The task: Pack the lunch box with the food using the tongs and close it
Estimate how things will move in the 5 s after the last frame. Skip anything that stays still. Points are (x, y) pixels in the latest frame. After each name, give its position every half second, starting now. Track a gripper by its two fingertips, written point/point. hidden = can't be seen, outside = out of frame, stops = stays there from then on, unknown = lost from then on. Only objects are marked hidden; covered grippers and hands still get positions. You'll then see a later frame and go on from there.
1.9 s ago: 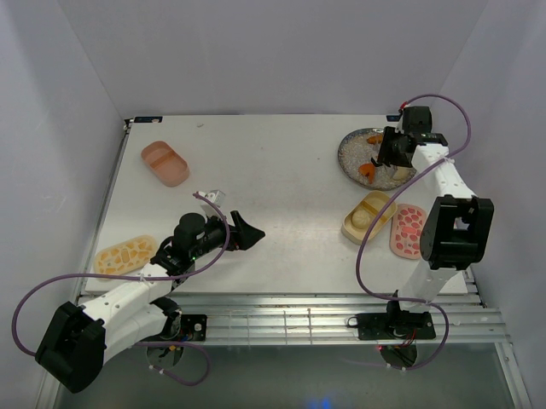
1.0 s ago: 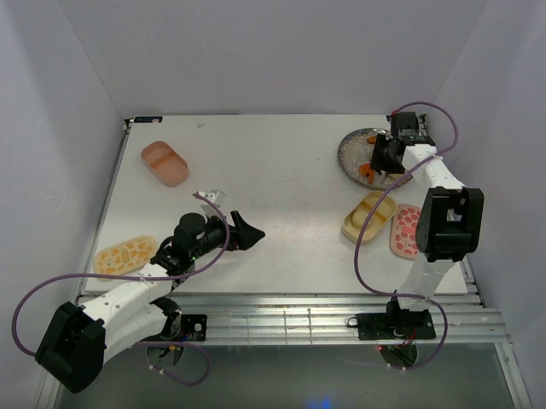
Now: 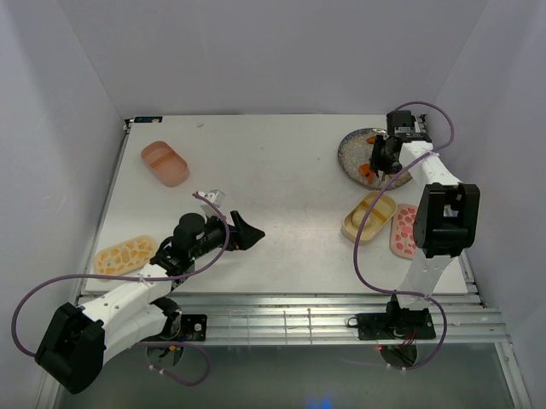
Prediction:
metal tongs: (379, 169) (380, 161) (380, 161) (385, 171) (385, 195) (385, 211) (385, 212) (386, 215) (386, 214) (388, 197) (386, 166)
sushi roll piece: hidden (372, 155) (372, 156) (377, 161) (374, 184) (373, 199) stops
robot's right gripper: (373, 170)/(384, 172) (374, 161)/(384, 163) (375, 162)/(385, 164) (381, 175)/(392, 176) (379, 208)/(390, 209) (380, 211)/(391, 211) (381, 215)/(393, 215) (381, 214)/(395, 214) (381, 213)/(397, 213) (382, 202)/(397, 202) (376, 174)/(390, 174)

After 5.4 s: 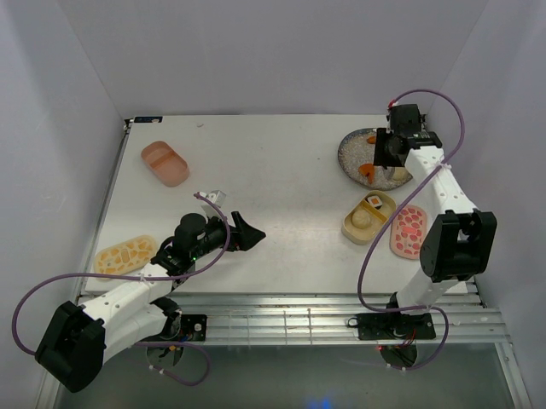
metal tongs: (386, 158) (387, 159) (386, 159) (384, 161) (385, 161) (385, 161) (384, 163) (382, 164) (385, 169) (387, 182) (384, 210)
red toy shrimp: hidden hidden hidden hidden hidden hidden hidden (374, 149) (377, 150) (377, 160) (372, 185)
robot's right gripper: (380, 163)/(394, 164) (383, 166)/(394, 168) (382, 164)/(392, 166) (379, 167)/(389, 169) (380, 168)/(387, 170) (380, 168)/(386, 169) (379, 174)/(384, 175) (380, 171)/(384, 171) (382, 172)/(386, 172) (387, 186)/(391, 186) (379, 218)/(383, 218)

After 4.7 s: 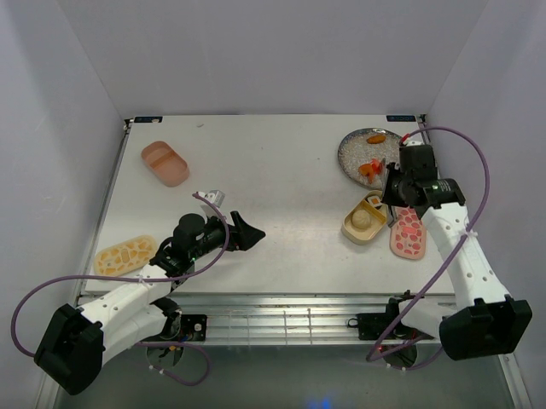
metal tongs: (386, 191) (383, 223) (381, 240) (380, 247) (380, 244) (380, 238) (379, 239) (379, 227) (384, 200) (394, 181) (405, 162)
red toy shrimp: (375, 167) (371, 197) (369, 214) (368, 222) (365, 229) stops
robot's right gripper: (383, 197)/(387, 197) (379, 230)/(383, 231) (377, 246)/(380, 247) (376, 251)/(381, 253) (374, 249)/(382, 253) (377, 238)/(383, 241) (376, 241)/(381, 243) (377, 234)/(382, 236) (376, 189)/(382, 191) (388, 165)/(395, 168) (401, 163)/(414, 167)

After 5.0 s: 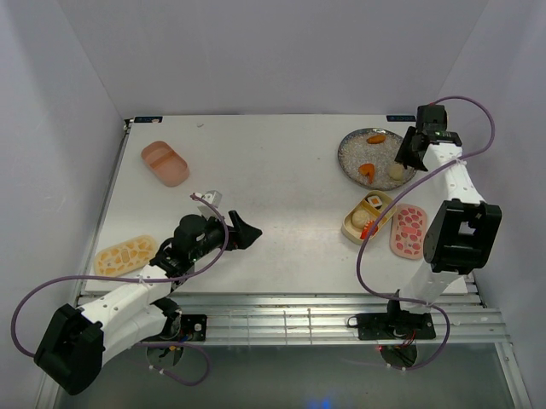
metal tongs: (405, 161) (401, 164) (399, 165) (398, 163) (394, 161) (386, 158) (385, 152) (390, 164) (394, 193) (395, 210) (395, 214)
small red-brown striped meat piece: hidden hidden hidden hidden hidden (376, 154) (376, 148) (381, 157) (384, 185) (386, 202) (386, 207)
robot's right gripper: (401, 162)/(414, 167) (398, 163)/(411, 166) (395, 168)/(408, 171) (397, 166)/(406, 168) (391, 163)/(398, 164) (381, 161)/(387, 161) (383, 151)/(389, 152) (388, 171)/(394, 172) (390, 202)/(397, 203) (391, 216)/(397, 218) (391, 218)/(400, 221)

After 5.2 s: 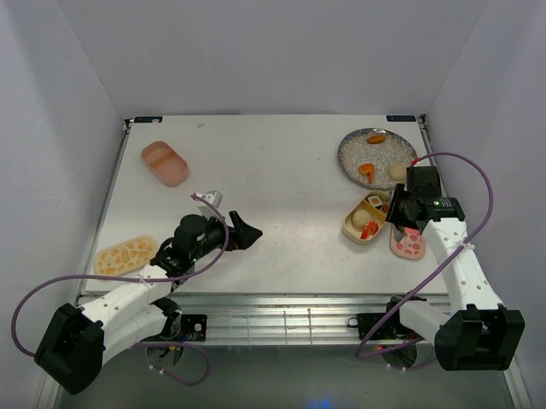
metal tongs: (395, 215) (394, 214) (392, 194) (384, 176) (373, 178) (362, 180) (326, 195) (294, 215) (273, 232) (265, 238) (263, 238)
robot's left gripper: (243, 231)/(261, 232) (243, 231)/(261, 232) (243, 231)/(261, 232) (239, 233)/(259, 233) (238, 223)/(260, 221) (242, 205)/(263, 203) (235, 205)/(258, 202) (197, 186)/(222, 181) (190, 193)/(216, 186) stops
robot's right gripper: (390, 218)/(401, 221) (390, 218)/(400, 220) (385, 199)/(395, 201) (378, 181)/(388, 183) (368, 181)/(377, 183) (357, 184)/(365, 184) (325, 193)/(334, 192) (291, 221)/(300, 218) (272, 238)/(281, 234) (263, 246)/(275, 241) (261, 247)/(276, 241)

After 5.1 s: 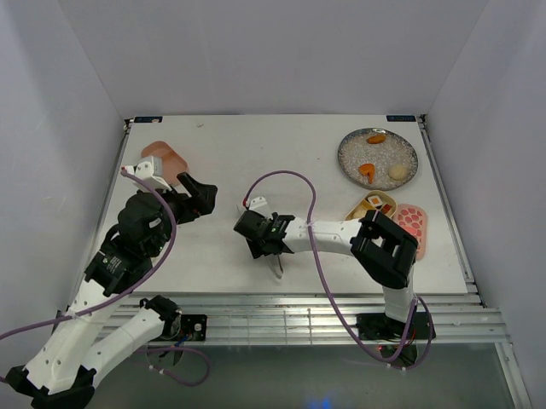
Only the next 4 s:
robot's left gripper: (188, 193)/(215, 186) (189, 193)/(216, 186) (200, 165)/(229, 158) (218, 156)/(247, 150) (193, 157)/(219, 146) (194, 166)/(219, 155) (173, 158)/(193, 146) (177, 166)/(192, 158) (176, 167)/(189, 161)
robot's right gripper: (259, 248)/(276, 242) (256, 251)/(277, 242) (251, 228)/(274, 216) (304, 224)/(327, 216) (311, 227)/(334, 218) (316, 228)/(339, 219) stops

